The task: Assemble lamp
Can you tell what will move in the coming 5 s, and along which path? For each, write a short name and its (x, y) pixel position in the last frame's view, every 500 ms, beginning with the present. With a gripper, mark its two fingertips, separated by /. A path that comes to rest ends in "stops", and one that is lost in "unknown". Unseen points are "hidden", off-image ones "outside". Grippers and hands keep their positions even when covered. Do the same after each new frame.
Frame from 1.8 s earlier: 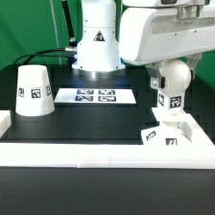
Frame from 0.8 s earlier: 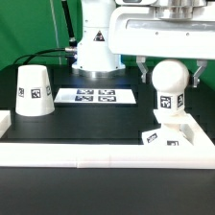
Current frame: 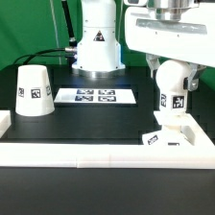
gripper: (161, 80)/(187, 87) (164, 80)/(186, 88) (158, 81)/(195, 87) (157, 84)/(200, 83) (159, 86)/(199, 81) (165, 87)/(195, 79) (169, 89)/(185, 79) (169, 91)/(177, 80) (168, 90)/(176, 81) (161, 88)/(184, 83) (157, 86)/(190, 85)

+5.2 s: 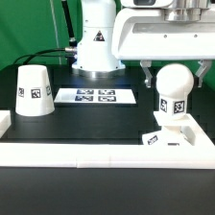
gripper: (156, 86)/(191, 86) (157, 84)/(192, 88) (166, 81)/(194, 89) (168, 81)/(192, 90) (161, 82)/(199, 89) (158, 85)/(202, 85) (158, 88)/(198, 82) (164, 89)/(195, 81) (168, 90)/(186, 81) (169, 91)/(178, 81) (168, 90)/(175, 82)

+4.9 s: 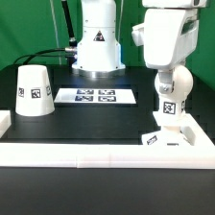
gripper: (168, 90)/(175, 82) (164, 90)/(179, 83) (158, 88)/(187, 84) (154, 85)/(190, 86) (156, 84)/(192, 89) (161, 83)/(191, 90) (165, 82)/(190, 90) (160, 82)/(197, 90) (156, 85)/(200, 86) (154, 88)/(195, 84) (160, 89)/(194, 82)

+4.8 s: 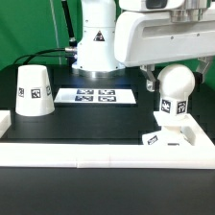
white lamp bulb: (175, 92) (175, 92) (175, 92) (175, 92) (175, 92) (175, 92) (175, 91) (171, 88) (163, 87) (162, 87) (161, 87)
white lamp base: (170, 136) (170, 136) (170, 136) (170, 136) (170, 136) (170, 136) (169, 135) (163, 132) (157, 131) stops
gripper: (157, 89)/(194, 83) (164, 90)/(190, 81) (169, 91)/(182, 81) (172, 93)/(175, 82) (171, 92)/(174, 83) (167, 91)/(181, 84) (160, 88)/(189, 85) (154, 84)/(188, 84) (148, 83)/(189, 85) (144, 79)/(184, 80) (144, 79)/(184, 80)

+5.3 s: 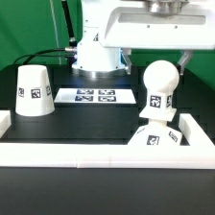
gripper: (136, 74)/(175, 74) (117, 57)/(155, 58) (112, 58)/(149, 59) (79, 59)/(114, 60) (60, 59)/(94, 59) (57, 61)/(91, 62) (43, 63)/(75, 63) (32, 64)/(64, 64) (31, 69)/(63, 69) (32, 74)/(64, 75) (45, 75)/(51, 75)

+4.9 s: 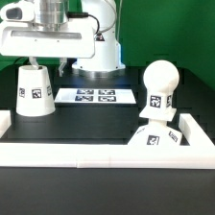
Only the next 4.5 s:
white lamp shade: (35, 91) (33, 89) (39, 86) (55, 72) (76, 58) (75, 59) (105, 45) (131, 24) (130, 27) (150, 23)
gripper: (42, 75)/(54, 75) (47, 75)/(49, 75) (52, 72)/(54, 72) (72, 56)/(74, 56) (94, 41)/(96, 41) (93, 43)/(95, 43) (119, 31)/(122, 31) (150, 6)/(153, 6) (149, 8)/(152, 8) (171, 5)/(174, 4)

